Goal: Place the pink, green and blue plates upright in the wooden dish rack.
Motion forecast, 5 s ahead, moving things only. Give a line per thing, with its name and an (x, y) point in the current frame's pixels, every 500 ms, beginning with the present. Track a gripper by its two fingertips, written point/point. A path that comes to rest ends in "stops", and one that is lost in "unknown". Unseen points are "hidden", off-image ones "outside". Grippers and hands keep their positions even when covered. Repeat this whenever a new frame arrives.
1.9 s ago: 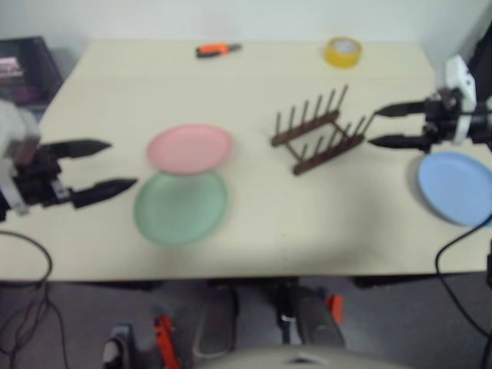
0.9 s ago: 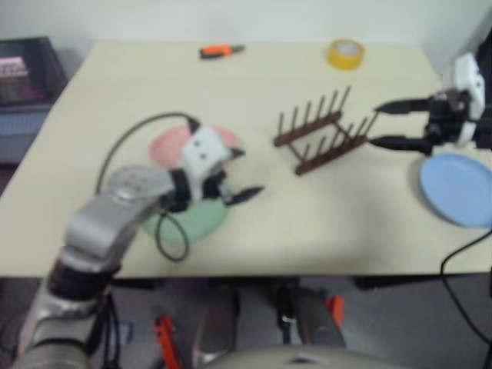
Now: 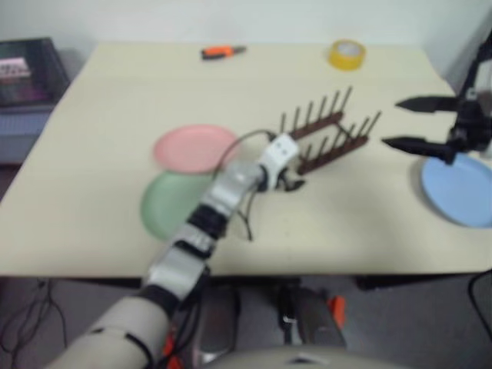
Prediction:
wooden dish rack: (321, 135) (321, 135) (330, 152) (341, 171) (342, 175) (341, 175) (341, 175) (340, 174) (334, 159) (329, 142) (329, 139)
left gripper: (288, 156)/(306, 182) (302, 162)/(312, 175) (296, 174)/(303, 184) (304, 191)/(309, 201) (299, 182)/(310, 211) (285, 165)/(294, 199) (314, 198)/(321, 211) (315, 200)/(320, 210) (310, 181)/(314, 188) (305, 166)/(309, 172) (285, 168)/(290, 174)
right gripper: (394, 105)/(381, 140) (398, 108)/(384, 143) (405, 119)/(389, 153) (415, 136)/(400, 171) (417, 141)/(403, 176) (425, 179)/(410, 205) (377, 213)/(372, 213) (372, 198)/(368, 199) (365, 183)/(361, 184) (359, 169)/(355, 171) (352, 170)/(347, 174)

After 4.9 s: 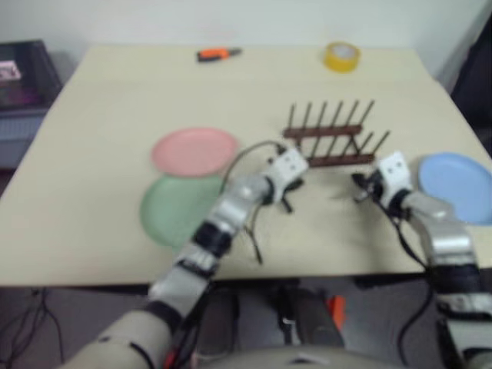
pink plate: (194, 149) (194, 149) (194, 149) (194, 149) (194, 149) (198, 153) (196, 138) (217, 113) (238, 105) (240, 104) (242, 103)
left gripper: (299, 174)/(304, 181) (227, 143)/(233, 145) (156, 112)/(163, 109) (159, 135)/(170, 130) (171, 148)/(178, 145) (168, 145)/(173, 142) (161, 126)/(165, 123) (183, 87)/(187, 84) (205, 62)/(211, 59) (204, 41)/(214, 36) (204, 20)/(218, 14)
right gripper: (355, 175)/(351, 176) (338, 148)/(327, 164) (321, 121)/(303, 152) (316, 118)/(296, 151) (314, 124)/(294, 157) (314, 124)/(294, 156) (304, 116)/(285, 152) (264, 125)/(253, 165) (243, 134)/(237, 168) (244, 136)/(239, 157) (245, 138)/(241, 146)

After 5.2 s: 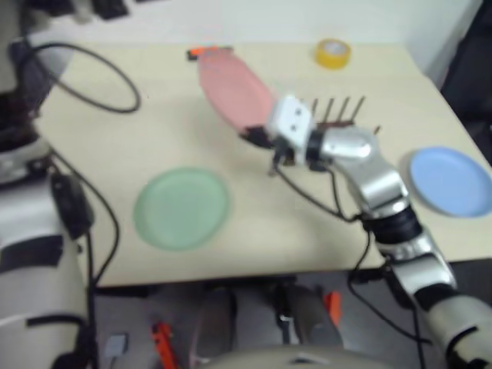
pink plate: (239, 94) (296, 84) (354, 74) (389, 76) (391, 85) (390, 98) (385, 107) stops
left gripper: outside outside outside (249, 143)/(260, 185) (247, 144)/(259, 186) (245, 144)/(257, 187) (243, 144)/(255, 186) (196, 128)/(214, 167) (130, 168)/(155, 195) (133, 196)/(161, 210) (154, 199)/(164, 200)
right gripper: (244, 129)/(238, 135) (303, 102)/(301, 107) (363, 75)/(364, 80) (398, 67)/(400, 72) (401, 73)/(403, 78) (403, 72)/(406, 78) (415, 46)/(421, 60) (390, 47)/(383, 70) (300, 128)/(294, 156) (270, 156)/(266, 185) (267, 155)/(262, 184)

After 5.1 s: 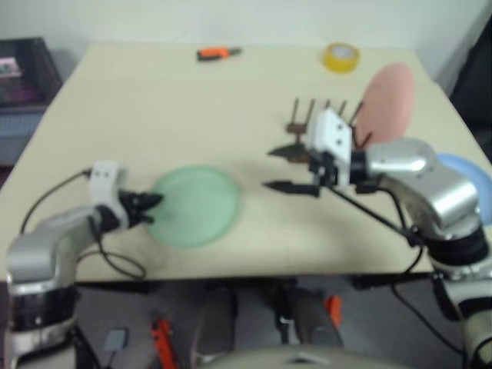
green plate: (192, 206) (200, 165) (204, 121) (231, 124) (249, 122) (253, 93) (279, 62) (362, 50) (351, 73) (351, 82) (351, 90)
left gripper: (158, 199)/(164, 197) (162, 149)/(166, 145) (163, 102)/(168, 98) (191, 102)/(196, 99) (207, 102)/(212, 98) (160, 66)/(182, 81) (130, 54)/(162, 91) (207, 131)/(227, 168) (209, 133)/(229, 169) (211, 135)/(230, 171) (213, 137)/(232, 173)
right gripper: (267, 154)/(262, 184) (241, 154)/(239, 184) (210, 152)/(212, 183) (224, 160)/(224, 172) (247, 155)/(246, 160) (256, 126)/(254, 130) (284, 83)/(281, 87) (363, 29)/(365, 34) (352, 53)/(355, 58) (353, 58)/(355, 63) (355, 63)/(356, 68)

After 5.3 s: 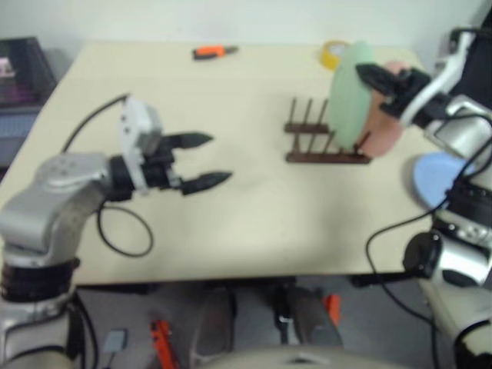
green plate: (351, 95) (348, 108) stops
blue plate: (458, 188) (458, 188) (458, 188) (458, 188) (460, 191) (457, 172) (482, 92) (418, 27) (333, 31) (321, 52) (319, 78)
left gripper: (214, 138)/(232, 174) (217, 138)/(235, 175) (250, 150)/(264, 189) (306, 173)/(318, 209) (311, 168)/(321, 205) (308, 154)/(323, 192) (309, 127)/(321, 167) (277, 103)/(298, 139) (235, 123)/(261, 154) (232, 126)/(259, 158) (231, 128)/(258, 160)
right gripper: (355, 66)/(357, 71) (376, 58)/(378, 72) (437, 119)/(412, 133) (452, 183)/(425, 202) (434, 193)/(424, 204) (427, 193)/(423, 195) outside (443, 0)/(446, 5) (349, 5)/(351, 6) (329, 32)/(331, 36) (322, 60)/(324, 65)

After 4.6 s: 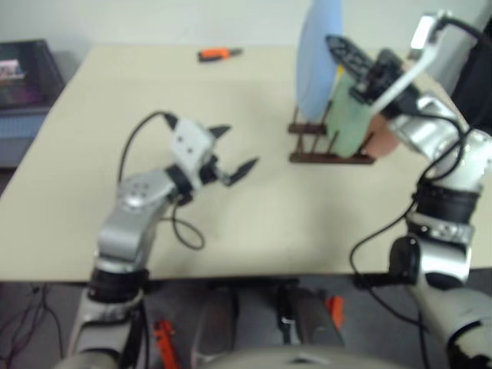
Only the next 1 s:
blue plate: (318, 56) (319, 84) (314, 108)
right gripper: (325, 38)/(327, 42) (321, 66)/(324, 71) (318, 59)/(326, 74)

